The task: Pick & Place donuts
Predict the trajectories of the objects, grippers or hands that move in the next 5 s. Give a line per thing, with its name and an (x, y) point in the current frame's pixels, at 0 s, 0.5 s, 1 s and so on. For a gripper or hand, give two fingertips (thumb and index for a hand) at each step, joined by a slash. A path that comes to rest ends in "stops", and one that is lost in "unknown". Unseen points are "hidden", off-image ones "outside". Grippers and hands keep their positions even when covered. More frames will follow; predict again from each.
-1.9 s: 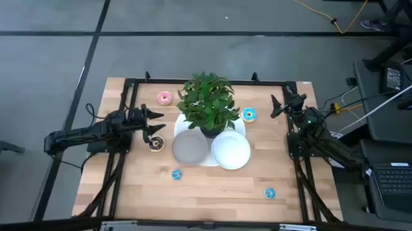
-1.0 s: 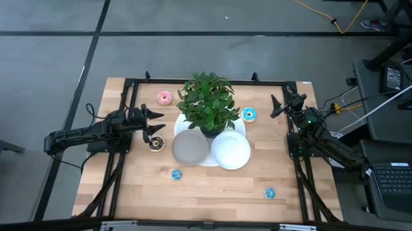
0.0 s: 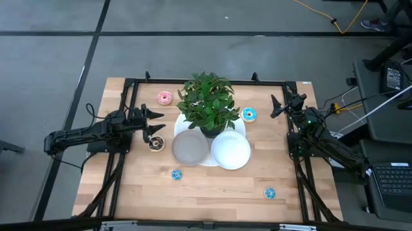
robot's right gripper: (272, 95)/(282, 89) (272, 95)/(282, 89) (272, 95)/(282, 89) (272, 95)/(282, 89) (272, 95)/(282, 89) (274, 91)/(284, 86) (274, 81)/(285, 74) (272, 85)/(281, 75) (266, 96)/(272, 83) (270, 112)/(270, 96) (272, 133)/(268, 117)

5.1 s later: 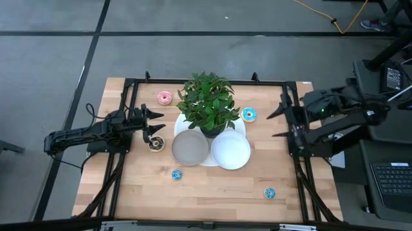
robot's right gripper: (272, 138)/(267, 121) (274, 155)/(271, 139) (276, 173)/(276, 157) (272, 179)/(280, 167) (273, 180)/(284, 172) (273, 183)/(285, 175) (274, 186)/(285, 178) (271, 189)/(280, 181) (269, 192)/(279, 183) (269, 191)/(278, 183) (267, 194)/(276, 186)

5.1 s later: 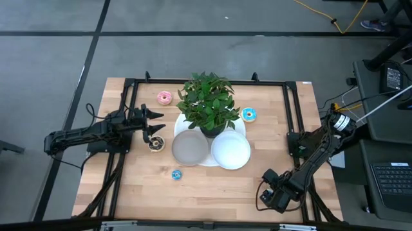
small blue donut: hidden hidden hidden hidden (270, 195) (272, 197) hidden hidden hidden hidden (256, 161)
robot's right gripper: (267, 195)/(276, 186) (267, 194)/(275, 187) (269, 193)/(273, 190) (270, 192)/(271, 191) (271, 192)/(271, 192) (275, 195)/(275, 195) (280, 194)/(280, 194) (284, 195)/(284, 194) (284, 191)/(284, 191) (268, 176)/(268, 176) (256, 158)/(256, 157)

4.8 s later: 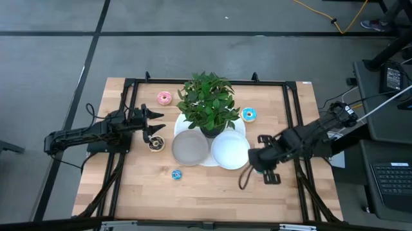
small blue donut: (259, 169) (252, 150) (248, 140) (245, 143) (243, 145) (241, 148) stops
robot's right gripper: (260, 165)/(260, 165) (252, 147)/(252, 147) (249, 138)/(249, 138) (249, 142)/(249, 141) (246, 144)/(246, 144) (243, 146)/(243, 146) (243, 148)/(243, 148) (243, 148)/(243, 147) (243, 150)/(244, 145) (243, 149)/(244, 143) (245, 147)/(247, 142)

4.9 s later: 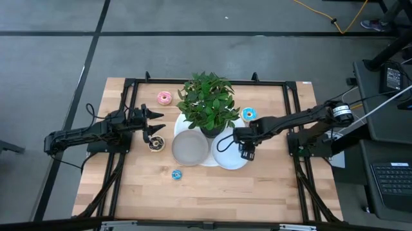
robot's right gripper: (245, 147)/(247, 142) (246, 146)/(248, 141) (251, 145)/(253, 141) (255, 141)/(257, 136) (259, 143)/(261, 138) (254, 133)/(255, 128) (252, 120)/(254, 114) (253, 112)/(255, 106) (250, 107)/(250, 101) (242, 99)/(241, 93) (236, 90)/(234, 84)

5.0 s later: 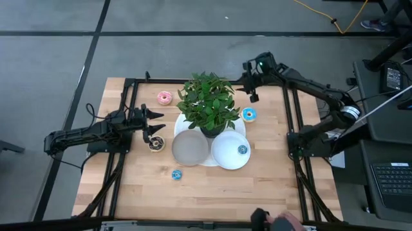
human hand: (268, 218)/(283, 214) (259, 210)/(272, 203) (251, 212)/(259, 201) (249, 211)/(262, 203) (246, 209)/(261, 203) (240, 210)/(254, 203) (239, 211)/(254, 204) (239, 211)/(253, 205) (239, 211)/(253, 205) (241, 209)/(256, 202) (245, 205)/(260, 199)
robot's right gripper: (236, 90)/(234, 84) (228, 87)/(226, 79) (221, 92)/(219, 85) (217, 93)/(215, 86) (211, 92)/(211, 86) (210, 98)/(210, 93) (209, 100)/(210, 95) (211, 100)/(212, 95) (211, 99)/(211, 97) (211, 98)/(211, 98) (213, 91)/(213, 91)

